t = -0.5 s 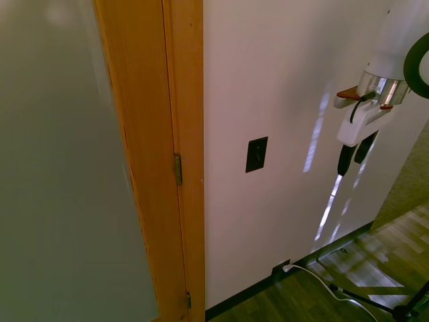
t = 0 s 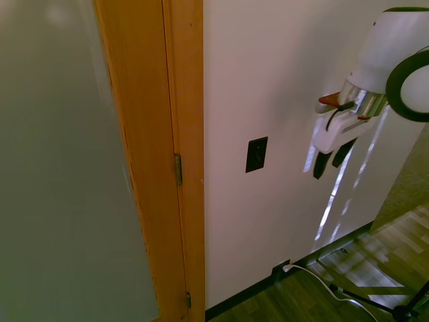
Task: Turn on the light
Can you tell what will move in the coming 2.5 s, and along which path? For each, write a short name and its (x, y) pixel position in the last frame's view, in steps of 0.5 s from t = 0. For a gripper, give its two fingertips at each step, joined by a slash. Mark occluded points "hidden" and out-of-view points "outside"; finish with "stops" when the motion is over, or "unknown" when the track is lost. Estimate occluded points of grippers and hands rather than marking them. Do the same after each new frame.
robot gripper: (316, 178)/(334, 166) (259, 169)/(283, 163) (255, 167)/(275, 162) (251, 166)/(268, 161) (252, 166)/(260, 163) (255, 164)/(259, 162)

